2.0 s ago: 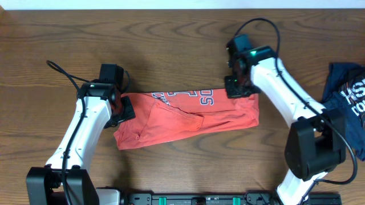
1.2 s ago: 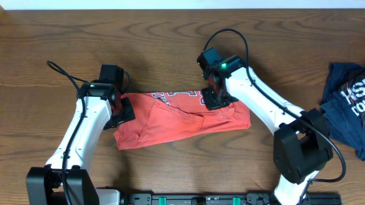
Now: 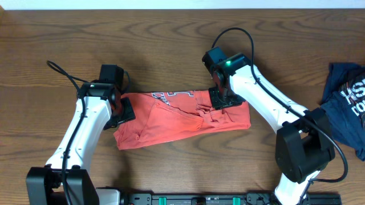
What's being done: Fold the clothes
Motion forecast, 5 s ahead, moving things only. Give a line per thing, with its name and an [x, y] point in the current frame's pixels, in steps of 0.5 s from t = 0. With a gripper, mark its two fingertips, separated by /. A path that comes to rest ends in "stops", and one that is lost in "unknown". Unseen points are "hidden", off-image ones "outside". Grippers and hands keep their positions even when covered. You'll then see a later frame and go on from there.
red printed t-shirt: [180, 117] [180, 117] [179, 117] [179, 117] [179, 117] [179, 116] [179, 116] [179, 116] [180, 116] [177, 116] [162, 114]
robot's left gripper: [113, 122]/[128, 117] [113, 122]/[128, 117] [113, 122]/[128, 117] [113, 122]/[128, 117] [113, 122]/[128, 117] [113, 122]/[128, 117] [113, 122]/[128, 117] [109, 123]/[132, 116] [118, 121]/[141, 115] [134, 118]/[139, 117] [109, 111]/[110, 110]
robot's right gripper: [219, 107]/[229, 105] [211, 118]/[216, 117] [192, 122]/[194, 121] [189, 110]/[196, 107] [195, 100]/[202, 98] [197, 99]/[197, 99] [197, 91]/[197, 91] [192, 97]/[201, 94] [211, 93]/[221, 91] [212, 94]/[222, 92] [225, 96]/[237, 94]

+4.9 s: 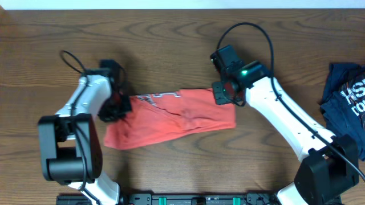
red printed t-shirt: [170, 117] [149, 109] [165, 108] [176, 108] stops
robot's left gripper: [122, 119]/[123, 119] [108, 98]/[108, 98] [139, 86]/[140, 86] [173, 85]/[174, 84] [179, 89]/[183, 89] [183, 97]/[188, 97] [140, 80]/[146, 79] [125, 85]/[132, 83] [108, 88]/[116, 85] stops
robot's right gripper: [220, 96]/[229, 94] [231, 97]/[241, 96] [212, 111]/[220, 108] [209, 111]/[217, 108] [210, 111]/[217, 109] [231, 103]/[239, 102] [205, 98]/[216, 95] [173, 120]/[186, 112] [180, 126]/[181, 126] [215, 116]/[215, 116] [180, 125]/[191, 120]

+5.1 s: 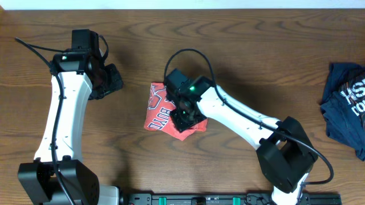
red printed t-shirt: [177, 110] [178, 110] [178, 109] [184, 108] [191, 107] [192, 108] [191, 109] stops
robot's left gripper: [108, 90]/[118, 85] [108, 90]/[118, 85] [108, 90]/[119, 85] [107, 96]/[121, 90] [128, 92]/[143, 87] [147, 93]/[163, 92] [148, 112]/[162, 111] [142, 133]/[157, 131] [137, 110]/[162, 109] [157, 85]/[178, 89] [177, 88]/[191, 92]
robot's right gripper: [176, 128]/[187, 123] [173, 130]/[174, 130] [210, 121]/[210, 121] [229, 110]/[229, 110] [240, 100]/[240, 100] [221, 112]/[222, 112] [212, 106]/[215, 105] [211, 87]/[215, 87] [220, 83]/[225, 82] [237, 82]/[251, 80] [244, 87]/[255, 85]

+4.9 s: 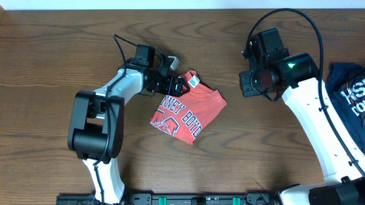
red printed t-shirt: [189, 108] [189, 109] [164, 74] [91, 63] [90, 68] [86, 68] [82, 69] [76, 69] stops
robot's left gripper: [173, 86]/[190, 90] [184, 93]/[185, 93] [149, 57]/[150, 57] [70, 59]/[70, 58] [57, 87]/[64, 66] [52, 65]/[61, 47] [108, 54]/[111, 52] [102, 57]/[115, 43] [104, 30]/[122, 20] [126, 91]/[152, 88] [110, 91]/[139, 88]
robot's right gripper: [243, 86]/[256, 84] [248, 89]/[257, 87] [250, 89]/[258, 87] [251, 90]/[259, 89] [251, 91]/[260, 91] [251, 91]/[260, 90] [251, 91]/[260, 90] [252, 91]/[260, 90] [247, 78]/[272, 77] [245, 66]/[276, 67] [255, 73]/[287, 77]

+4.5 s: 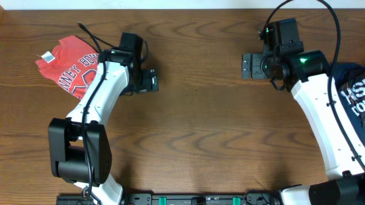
robot's left gripper: [126, 91]/[152, 88] [110, 91]/[139, 88] [98, 101]/[131, 102] [99, 123]/[132, 123] [99, 124]/[132, 124] stops
robot's right gripper: [245, 66]/[276, 67] [255, 73]/[287, 77] [274, 101]/[307, 106] [272, 130]/[306, 136] [274, 134]/[308, 139] [276, 121]/[310, 122] [269, 114]/[302, 113] [266, 115]/[299, 113] stops

